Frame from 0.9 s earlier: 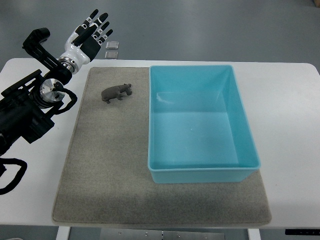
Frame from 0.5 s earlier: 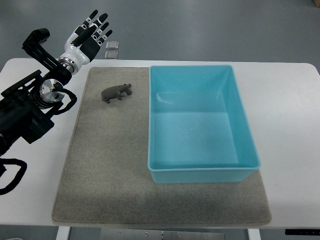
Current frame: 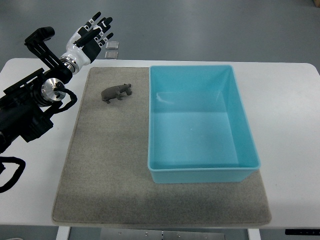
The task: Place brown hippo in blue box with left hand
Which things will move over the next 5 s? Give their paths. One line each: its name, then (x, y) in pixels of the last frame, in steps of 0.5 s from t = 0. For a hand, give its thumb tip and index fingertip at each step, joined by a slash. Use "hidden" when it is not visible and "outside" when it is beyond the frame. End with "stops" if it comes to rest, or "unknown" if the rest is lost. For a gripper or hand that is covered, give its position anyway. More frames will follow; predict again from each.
brown toy hippo: (116, 93) (116, 93) (116, 93) (116, 93) (116, 93) (117, 92) (117, 85) (118, 74) (135, 54) (172, 69) (200, 97)
black and white robot hand: (111, 19)/(99, 13) (118, 44)/(113, 29) (124, 69)/(126, 45) (130, 94)/(139, 61) (122, 101)/(138, 72) (118, 101)/(133, 79) (119, 93)/(131, 79) (121, 81)/(130, 72) (138, 60)/(147, 54) (168, 61)/(179, 53) (189, 77)/(202, 66)

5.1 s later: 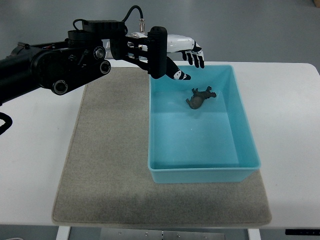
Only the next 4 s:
black and white robot hand: (190, 78)/(203, 67) (174, 71)/(192, 51) (149, 60)/(167, 25) (137, 48)/(142, 18) (124, 37)/(118, 11) (112, 26)/(93, 4) (107, 20)/(92, 7) (107, 19)/(93, 8) (110, 20)/(97, 9)

